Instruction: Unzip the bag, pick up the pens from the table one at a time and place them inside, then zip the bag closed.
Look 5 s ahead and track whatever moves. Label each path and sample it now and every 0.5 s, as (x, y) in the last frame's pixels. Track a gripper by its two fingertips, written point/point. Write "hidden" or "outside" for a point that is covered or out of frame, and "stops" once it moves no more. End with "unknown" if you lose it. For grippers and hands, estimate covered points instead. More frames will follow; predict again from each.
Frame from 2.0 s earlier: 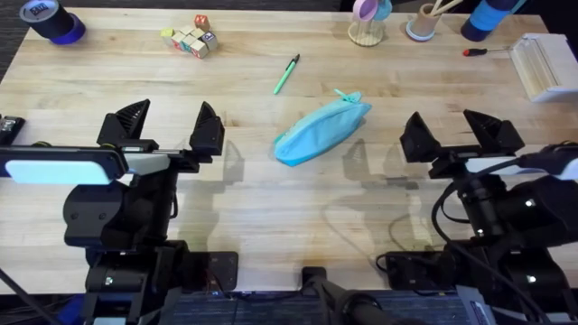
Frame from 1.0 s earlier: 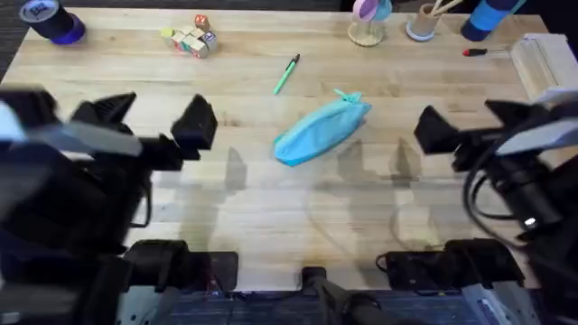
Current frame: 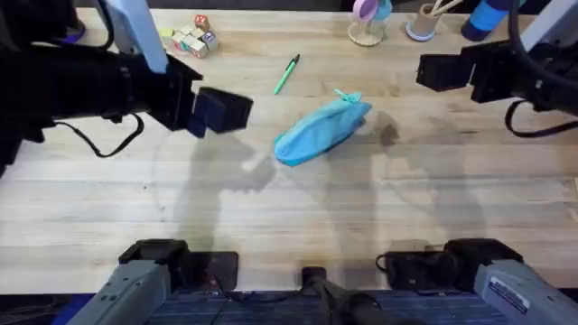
robot's left gripper: (201, 75)/(245, 98) (234, 89)/(264, 131) (242, 85)/(270, 128) (270, 110)/(289, 145) (274, 110)/(292, 141) (285, 122)/(300, 153) (291, 133)/(295, 141) (294, 136)/(294, 137) stops
robot's right gripper: (425, 59)/(479, 51) (425, 59)/(479, 51) (430, 45)/(486, 36) (429, 46)/(485, 36) (419, 55)/(470, 47) (419, 55)/(470, 47) (419, 55)/(470, 47) (406, 57)/(453, 46) (365, 75)/(398, 61) (354, 72)/(384, 56) (352, 75)/(382, 60)

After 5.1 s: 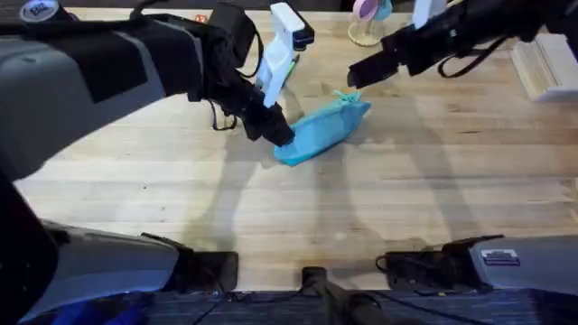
turquoise zippered pencil bag: (322, 130) (322, 130) (322, 130) (322, 129) (321, 126) (315, 126) (309, 128) (308, 117) (313, 116) stops
robot's right gripper: (348, 79)/(378, 64) (337, 95)/(350, 89) (345, 92)/(347, 91) (347, 92)/(347, 92) (346, 84)/(346, 84) (327, 91)/(327, 91) (319, 99)/(319, 99) (301, 72)/(301, 72) (303, 79)/(326, 51) (338, 71)/(373, 40) (341, 78)/(376, 48)

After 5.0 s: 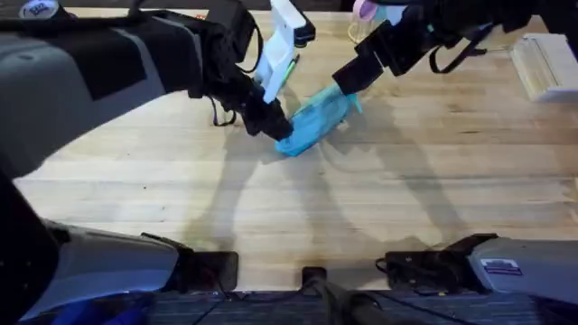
robot's right gripper: (341, 78)/(376, 48) (344, 78)/(383, 56) (386, 54)/(432, 40) (371, 88)/(410, 75) (370, 86)/(409, 73) (353, 87)/(389, 74) (339, 96)/(371, 85) (336, 97)/(362, 89) (345, 93)/(350, 91) (346, 92)/(346, 92) (340, 84)/(340, 84)

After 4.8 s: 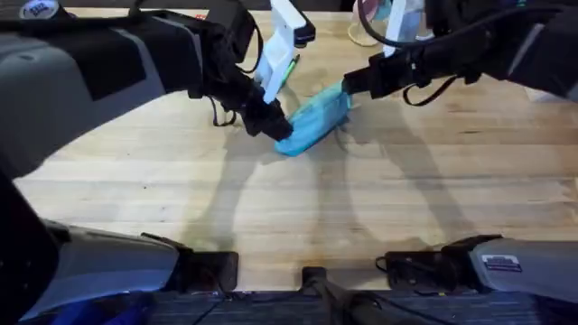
robot's left gripper: (292, 130)/(292, 130) (291, 131)/(291, 131) (291, 132)/(291, 132) (289, 136)/(289, 136) (290, 134)/(290, 134) (284, 119)/(300, 148) (282, 126)/(298, 155) (277, 103)/(296, 141) (265, 88)/(286, 137) stops
robot's right gripper: (344, 85)/(344, 85) (333, 88)/(333, 88) (292, 117)/(292, 117) (285, 129)/(285, 129) (283, 135)/(306, 88) (315, 111)/(346, 70) (320, 115)/(349, 76) (328, 109)/(346, 67) (347, 110)/(343, 63) (357, 102)/(340, 53) (349, 79)/(349, 79)

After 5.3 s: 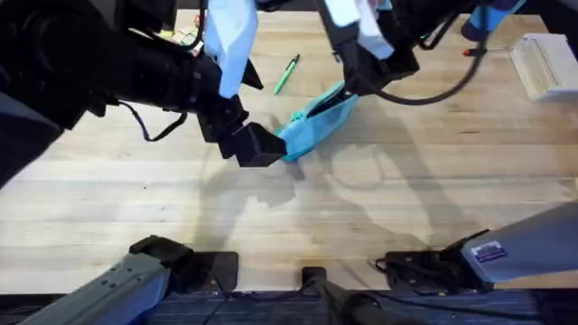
robot's right gripper: (344, 87)/(344, 87) (334, 98)/(334, 98) (325, 103)/(324, 103) (332, 121)/(316, 87) (332, 121)/(316, 87) (322, 114)/(320, 80) (306, 90)/(326, 66) (296, 56)/(325, 39) (285, 31)/(319, 20) (268, 16)/(308, 19) (268, 34)/(307, 41)

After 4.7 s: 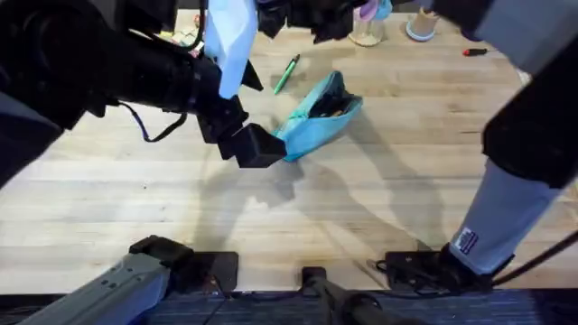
green pen with black clip: (286, 74) (286, 74) (286, 74) (286, 74) (286, 74) (290, 62) (301, 42) (325, 70) stops
robot's right gripper: (274, 31)/(314, 36) (264, 40)/(301, 47) (269, 55)/(303, 64) (276, 60)/(299, 66) (292, 63)/(292, 63) (293, 59)/(293, 59) (297, 9)/(297, 9) outside outside outside outside/(375, 6)

